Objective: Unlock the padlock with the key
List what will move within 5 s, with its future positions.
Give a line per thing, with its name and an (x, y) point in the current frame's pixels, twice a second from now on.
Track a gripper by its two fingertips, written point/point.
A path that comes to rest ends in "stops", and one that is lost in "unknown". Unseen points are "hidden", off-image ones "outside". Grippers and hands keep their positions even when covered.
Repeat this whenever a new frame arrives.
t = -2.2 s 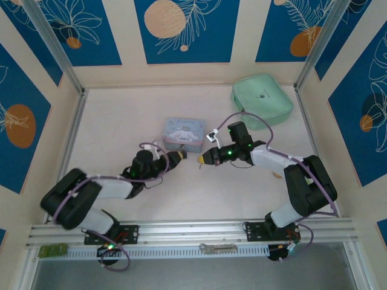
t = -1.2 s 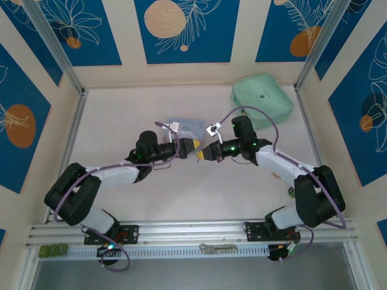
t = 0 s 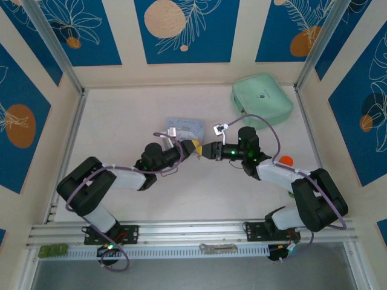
blue cartoon tin box: (184, 135) (184, 135) (184, 135) (184, 135) (184, 135) (184, 135) (184, 135) (184, 135) (185, 135) (189, 134) (191, 130)
small dark padlock: hidden hidden hidden (184, 153) hidden hidden hidden hidden hidden (193, 149) (196, 148)
small keys on a ring: (198, 153) (199, 152) (199, 151) (202, 154) (204, 155) (205, 156) (206, 156) (206, 156) (206, 157) (204, 163) (202, 162)
robot's left gripper: (198, 143)/(198, 143) (197, 140)/(197, 140) (197, 139)/(197, 139) (191, 145)/(194, 140) (173, 158)/(182, 156) (177, 157)/(186, 156) (178, 152)/(186, 152) (181, 151)/(186, 151) (187, 153)/(188, 153) (194, 148)/(195, 147) (196, 145)/(197, 144)
robot's right gripper: (197, 149)/(199, 148) (198, 149)/(200, 148) (198, 147)/(198, 147) (203, 147)/(203, 147) (206, 155)/(206, 155) (207, 154)/(207, 154) (207, 153)/(207, 153) (207, 153)/(207, 153) (206, 153)/(207, 153) (205, 161)/(205, 161) (202, 160)/(202, 160)

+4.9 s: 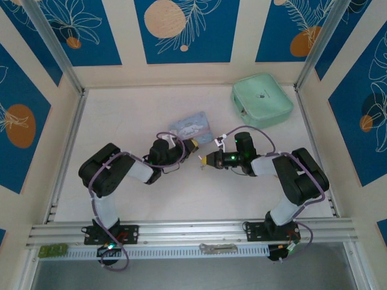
small dark padlock: (196, 147) (195, 148) (195, 148) (196, 148) (195, 148) (194, 147) (192, 147) (193, 146) (193, 144) (192, 143) (191, 140)
small keys on a ring: (202, 163) (200, 159) (200, 159) (200, 158) (199, 157) (198, 156) (197, 155) (197, 154) (197, 151) (196, 149) (195, 146)
robot's right gripper: (202, 161)/(202, 161) (201, 157)/(201, 157) (199, 157)/(199, 157) (199, 156)/(199, 156) (199, 155)/(199, 155) (200, 153)/(200, 153) (199, 152)/(199, 152) (198, 150)/(198, 150) (199, 147)/(199, 147) (195, 146)/(195, 146) (195, 144)/(195, 144)

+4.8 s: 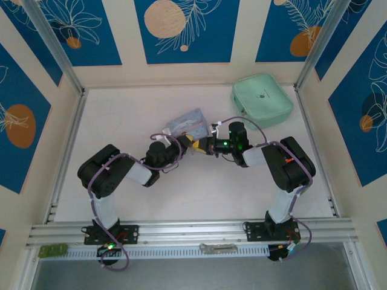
blue cartoon tin box: (187, 126) (190, 120) (187, 116) (185, 116) (185, 124) (186, 132) (184, 136) stops
small dark padlock: (190, 143) (192, 137) (189, 133) (187, 133) (188, 140) (190, 149) (189, 156) (187, 158) (187, 158) hidden hidden
small keys on a ring: (193, 148) (197, 143) (193, 138) (191, 138) (191, 145) (193, 155) (192, 162) (191, 165) (192, 166) hidden hidden
robot's left gripper: (192, 140)/(193, 139) (195, 136)/(196, 135) (191, 133)/(192, 133) (189, 127)/(190, 126) (189, 138)/(190, 137) (194, 146)/(194, 146) (189, 153)/(190, 153) (182, 156)/(189, 153) (159, 147)/(169, 140) (149, 152)/(158, 144) (153, 153)/(161, 144)
robot's right gripper: (194, 144)/(194, 144) (196, 142)/(196, 142) (191, 139)/(191, 139) (190, 133)/(190, 133) (191, 142)/(190, 147) (200, 146)/(199, 152) (208, 152)/(209, 159) (211, 148)/(217, 154) (189, 156)/(198, 154) (184, 165)/(192, 158) (186, 165)/(192, 159)

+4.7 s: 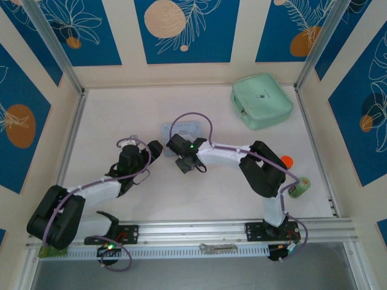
robot's right gripper: (186, 165)/(194, 159) (186, 161)/(191, 156) (188, 162)/(193, 157) (189, 158)/(190, 156) (189, 155)/(189, 154) (186, 156)/(187, 155) (180, 153)/(180, 151) (177, 153)/(178, 152) (174, 157)/(175, 156) (184, 159)/(185, 158) (223, 153)/(224, 153)

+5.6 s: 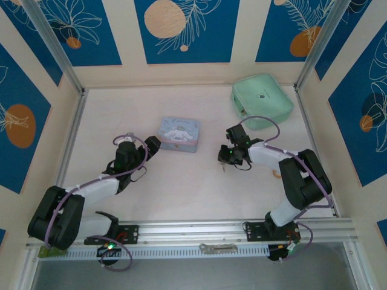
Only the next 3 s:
robot's left gripper: (146, 151)/(157, 140) (145, 150)/(156, 139) (118, 142)/(132, 130) (105, 138)/(125, 131) (102, 144)/(123, 139) (107, 145)/(128, 143) (109, 138)/(130, 137)
robot's right gripper: (222, 158)/(223, 159) (218, 153)/(227, 155) (242, 135)/(255, 138) (250, 139)/(263, 139) (248, 137)/(268, 138) stops

